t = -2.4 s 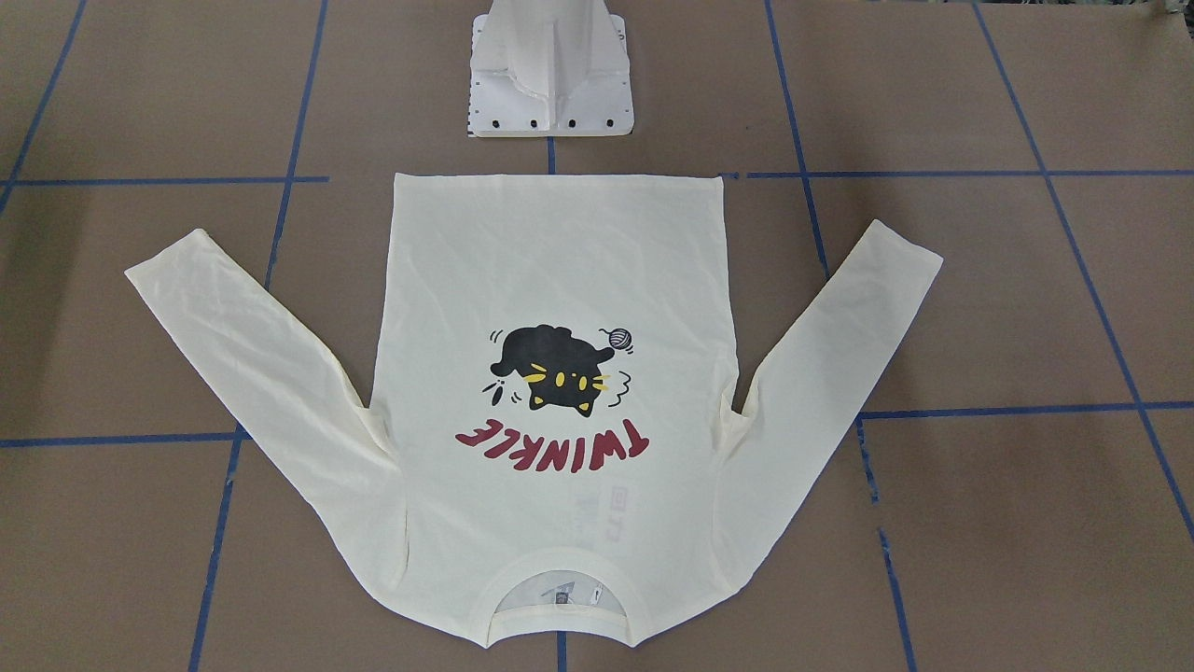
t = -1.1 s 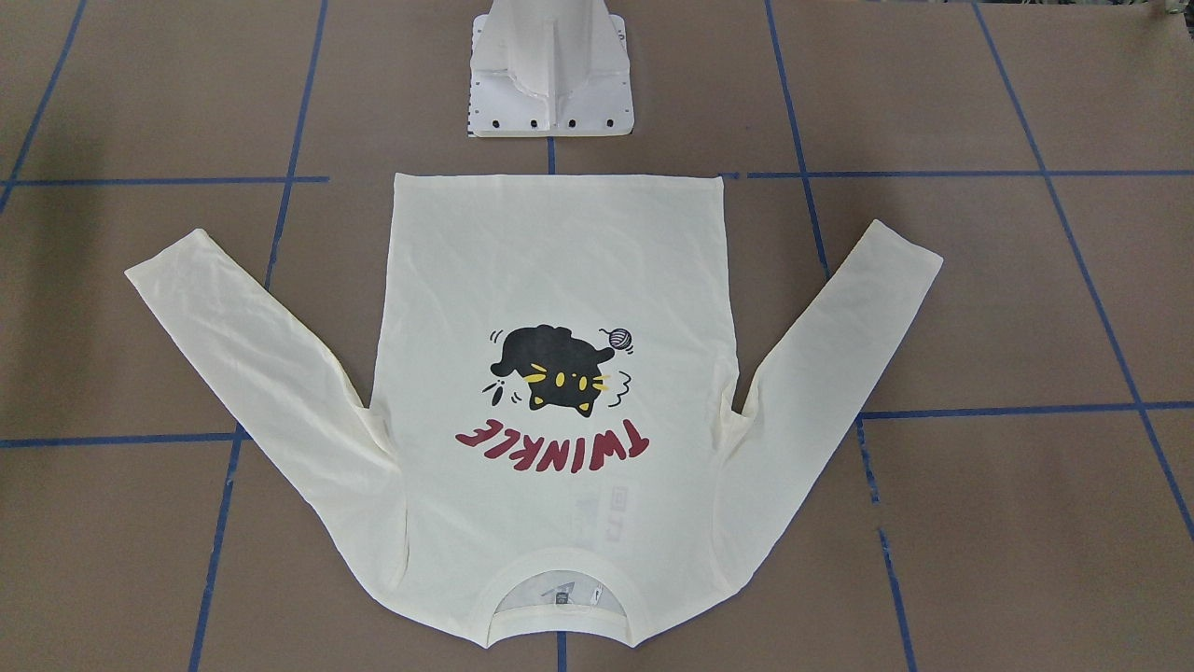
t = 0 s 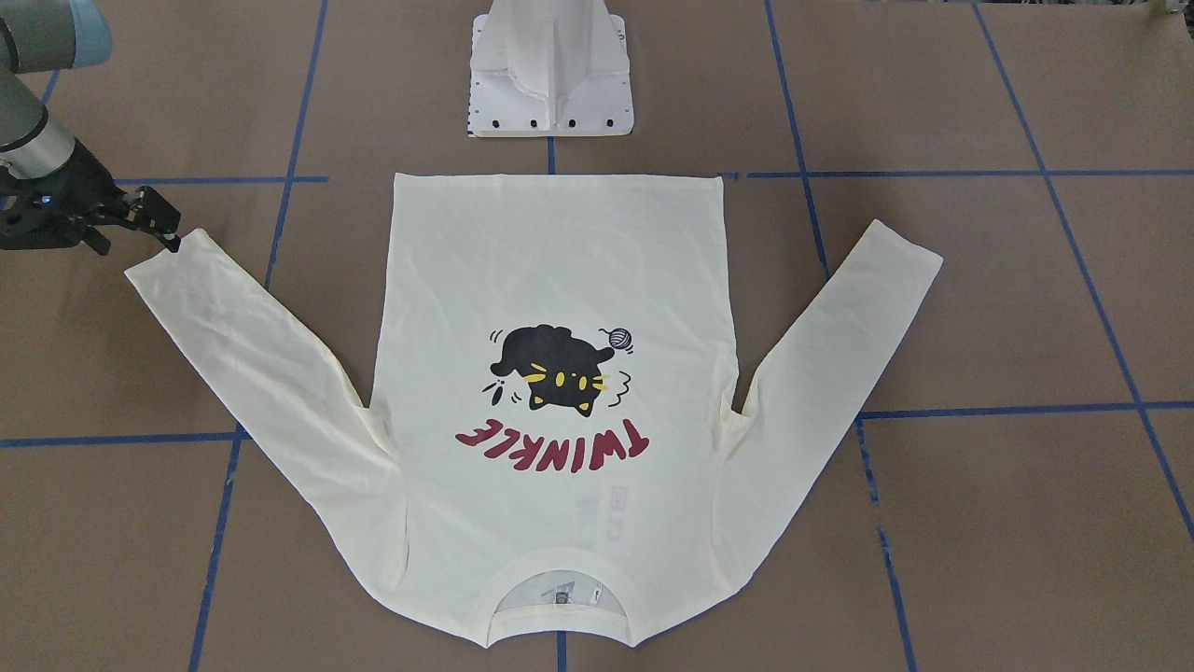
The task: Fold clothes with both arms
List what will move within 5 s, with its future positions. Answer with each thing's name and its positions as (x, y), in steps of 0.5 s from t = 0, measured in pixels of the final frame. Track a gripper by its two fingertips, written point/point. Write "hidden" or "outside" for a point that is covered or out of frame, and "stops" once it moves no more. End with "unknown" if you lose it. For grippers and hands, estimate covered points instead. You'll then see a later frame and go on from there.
cream long-sleeved cat shirt: (549, 399) (549, 399) (549, 399) (549, 399) (549, 399) (549, 399) (551, 400) (554, 401) (564, 403) (577, 405) (590, 406)
robot's right gripper: (175, 249)/(109, 252) (193, 251)/(128, 253) (194, 252)/(130, 253) (192, 254)/(130, 255) (187, 257)/(148, 257) (176, 256)/(169, 256) (188, 248)/(186, 249) (230, 277)/(227, 277) (352, 357)/(349, 358) (539, 440)/(535, 441) (690, 435)/(687, 436)

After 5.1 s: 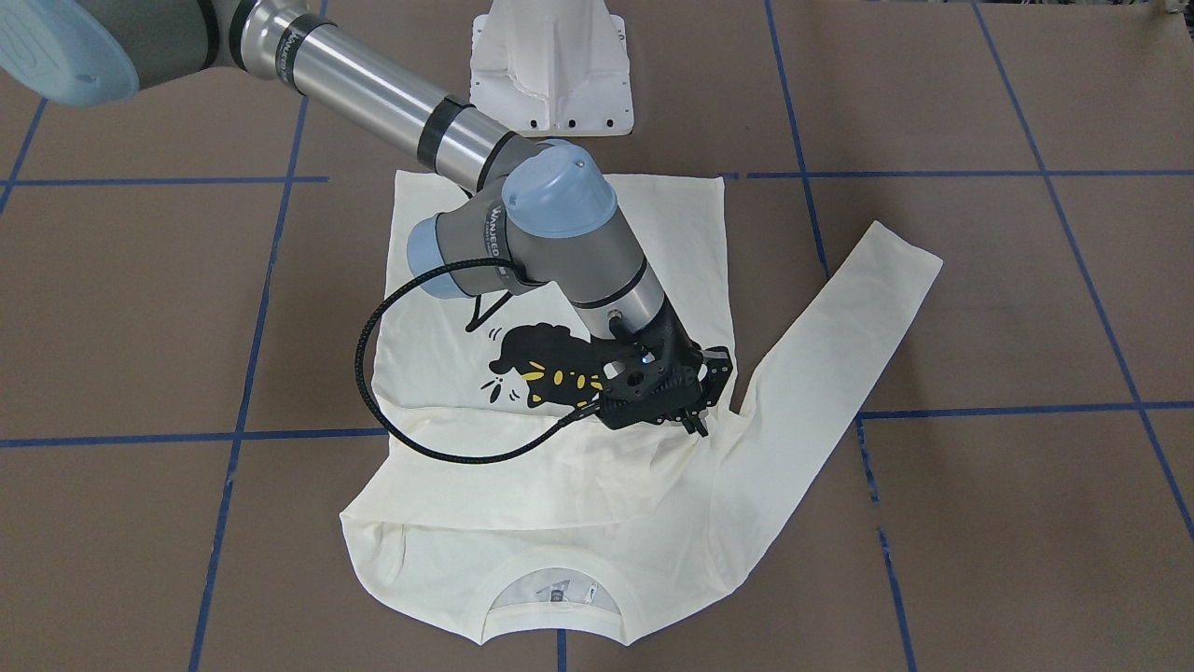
robot's left gripper: outside outside outside outside outside/(1142, 348) (1054, 288)/(1003, 296) (941, 241)/(895, 260) (932, 242)/(889, 266) (945, 241)/(903, 267) (943, 240)/(901, 266) (922, 240)/(890, 263)
robot's right gripper: (701, 432)/(698, 433) (739, 419)/(727, 424) (773, 396)/(711, 420) (737, 405)/(664, 424) (657, 430)/(580, 439) (462, 424)/(380, 430) (288, 393)/(204, 405) (276, 379)/(193, 392) (279, 374)/(196, 387) (278, 371)/(195, 385) (272, 366)/(190, 380)

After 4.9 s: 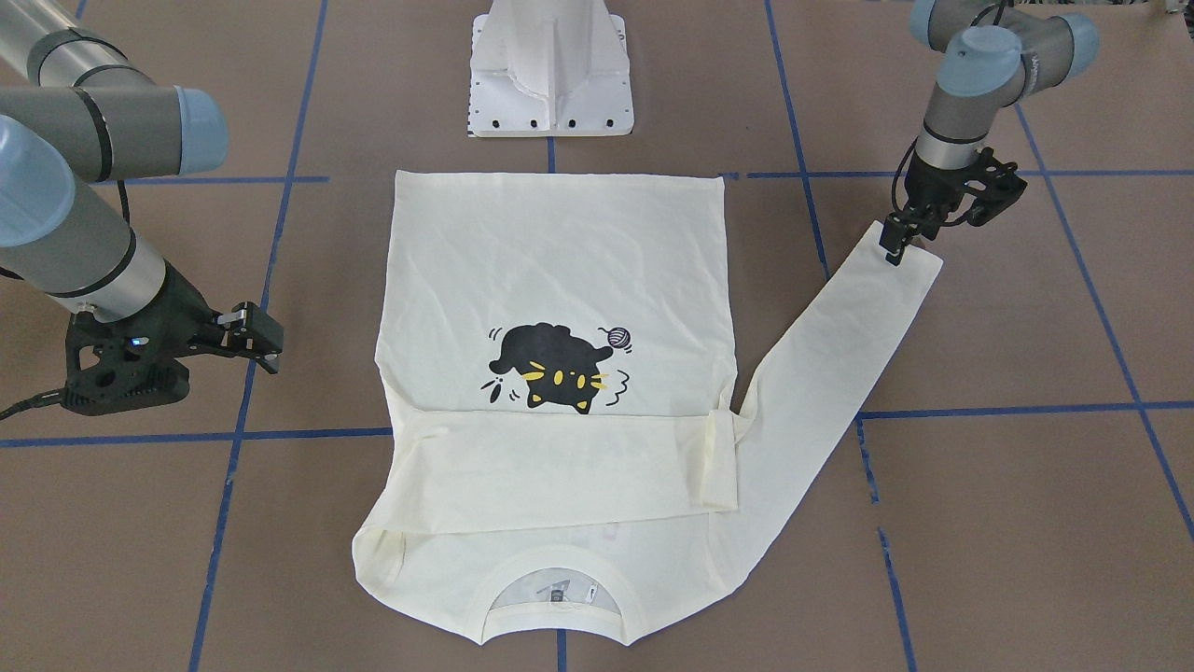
cream long-sleeved cat shirt: (593, 407) (593, 406) (593, 405) (589, 407) (583, 410) (572, 412) (565, 413) stops
robot's left gripper: (927, 239)/(891, 263) (909, 248)/(894, 260) (893, 249)/(892, 250) (881, 261)/(880, 262) (858, 330)/(856, 331) (730, 380)/(728, 380) (567, 419)/(565, 419) (469, 453)/(467, 453) (438, 461)/(433, 462) (434, 443)/(378, 448) (517, 426)/(440, 429)
robot's right gripper: (273, 367)/(191, 381) (272, 365)/(190, 379) (270, 366)/(188, 379) (241, 361)/(158, 373) (185, 349)/(102, 356) (139, 331)/(56, 336) (121, 329)/(37, 334) (120, 329)/(36, 334) (119, 330)/(36, 335) (126, 330)/(43, 336) (168, 314)/(90, 320)

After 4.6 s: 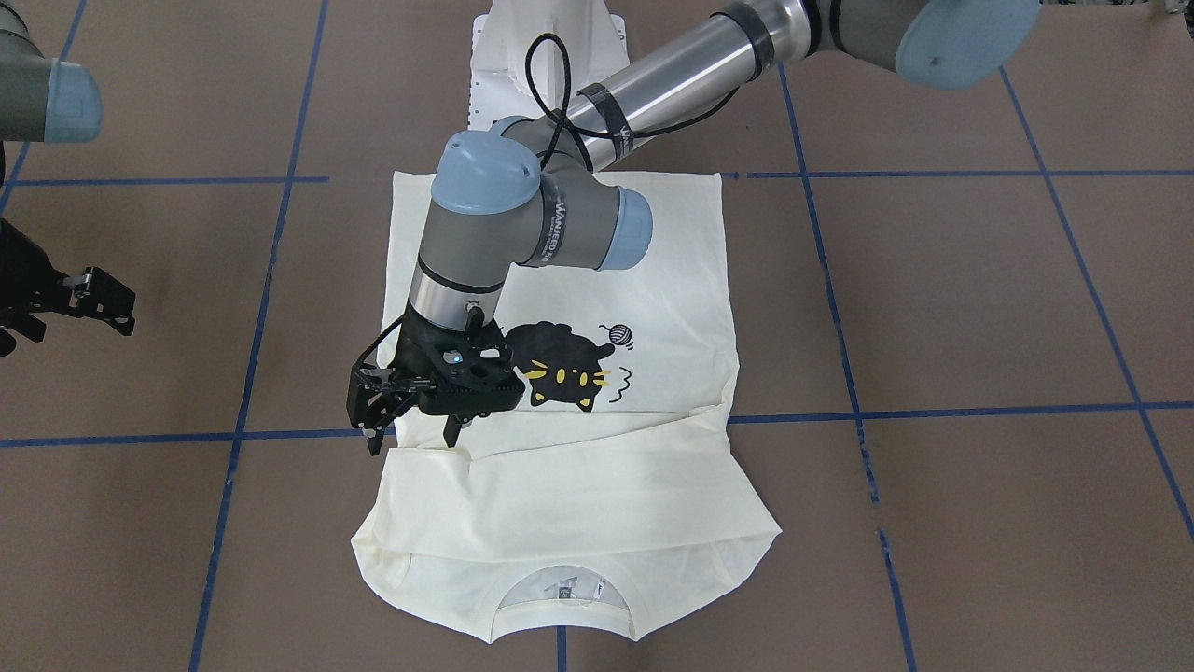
robot's left gripper: (443, 443)/(379, 448) (536, 417)/(460, 419) (681, 343)/(606, 337) (741, 315)/(664, 305) (743, 312)/(665, 301) (743, 310)/(664, 299) (743, 309)/(664, 298) (745, 309)/(666, 298) (750, 312)/(671, 301) (752, 313)/(673, 303) (772, 284)/(701, 282)
robot's right gripper: (128, 329)/(46, 335) (186, 312)/(109, 317) (322, 277)/(255, 279) (411, 220)/(352, 220) (432, 193)/(375, 192) (435, 184)/(380, 183) (422, 185)/(379, 183) (414, 185)/(380, 182) (410, 183)/(388, 181) (401, 180)/(400, 180) (408, 169)/(406, 169)

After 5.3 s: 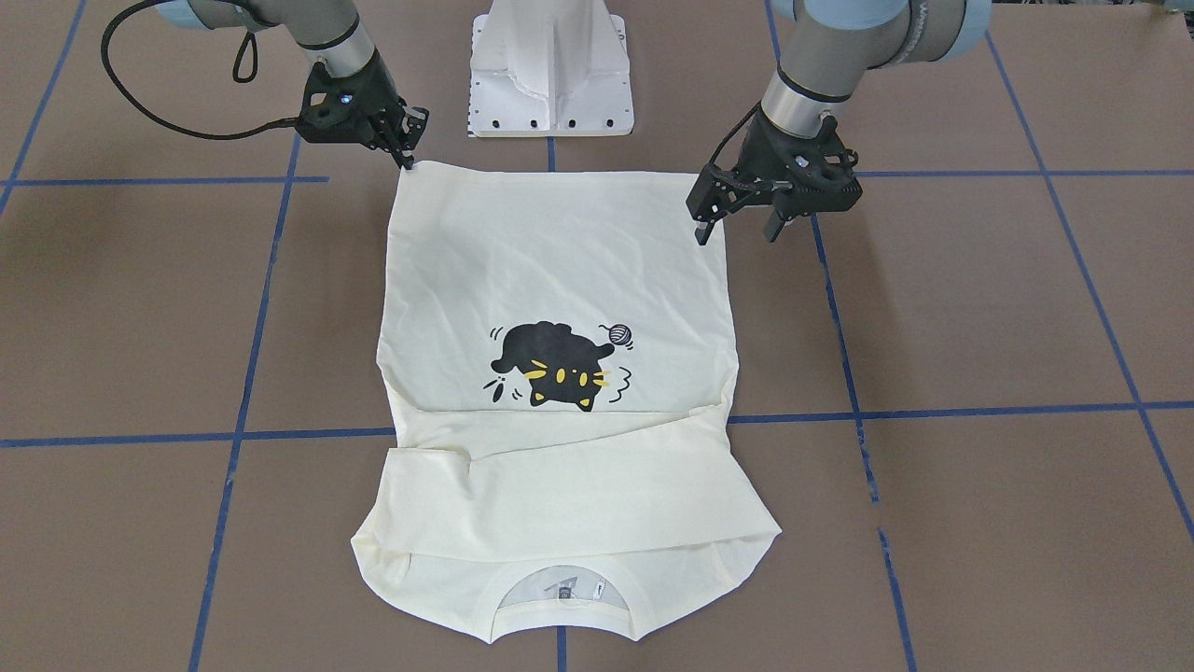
cream long-sleeved cat shirt: (560, 411) (560, 410) (560, 409) (560, 409) (560, 409) (560, 409) (560, 409) (559, 408) (559, 407) (558, 406) (553, 377)
robot's left gripper: (765, 243)/(702, 244) (744, 197)/(691, 206) (735, 177)/(688, 187) (734, 179)/(692, 188) (736, 180)/(698, 190) (733, 184)/(702, 192) (725, 188)/(711, 192) (722, 187)/(710, 190) (717, 185)/(709, 187) (712, 180)/(711, 180) (706, 142)/(705, 142)
robot's right gripper: (408, 167)/(407, 167) (410, 163)/(409, 163) (413, 160)/(412, 160) (413, 159)/(411, 159) (411, 160)/(410, 160) (409, 160)/(408, 160) (408, 161)/(406, 161) (406, 162)/(404, 162) (404, 163)/(403, 163) (401, 163)/(399, 163) (376, 146)/(375, 146)

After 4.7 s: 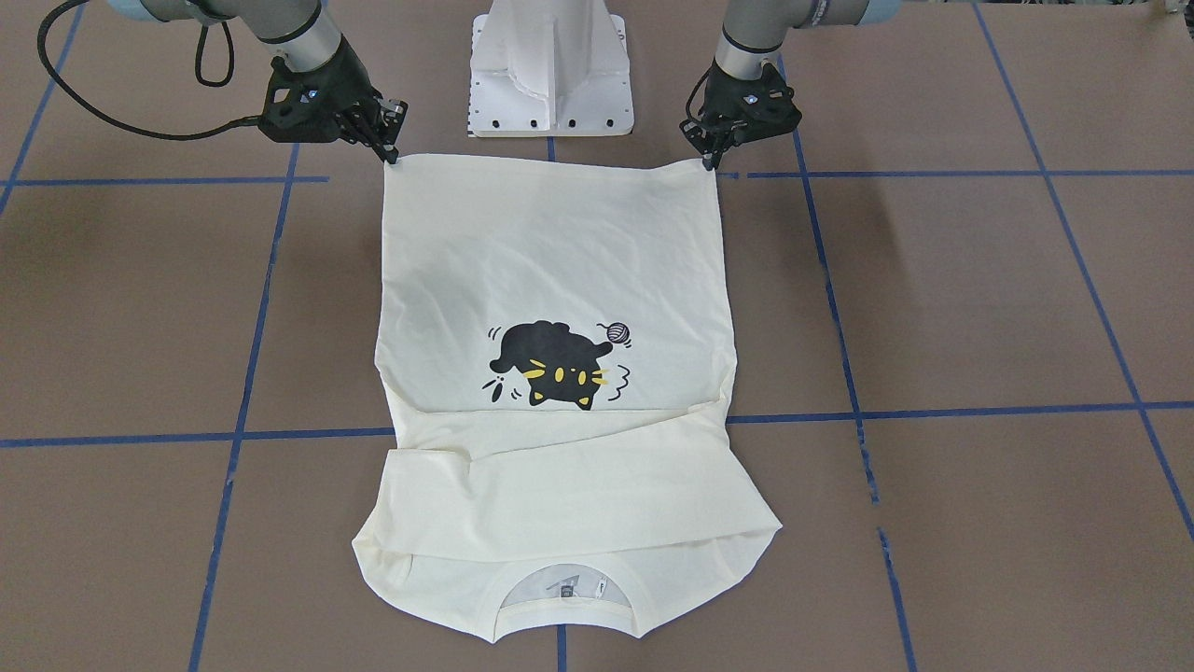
cream long-sleeved cat shirt: (558, 405) (549, 355) (541, 310) (538, 286) (539, 297) (543, 323) (547, 353) (550, 381) stops
robot's left gripper: (709, 169)/(708, 169) (698, 121)/(696, 121) (682, 69)/(681, 69) (679, 50)/(678, 50) (687, 71)/(685, 71) (693, 140)/(691, 140) (738, 211)/(736, 212) (763, 297)/(761, 297) (769, 378)/(767, 379) (772, 403)/(770, 403) (758, 408)/(757, 409)
robot's right gripper: (393, 161)/(392, 161) (367, 128)/(366, 128) (353, 81)/(352, 81) (358, 70)/(356, 70) (362, 118)/(360, 118) (359, 205)/(358, 205) (349, 286)/(347, 286) (346, 375)/(344, 375) (341, 460)/(340, 460) (344, 478)/(342, 478) (364, 470)/(363, 469)

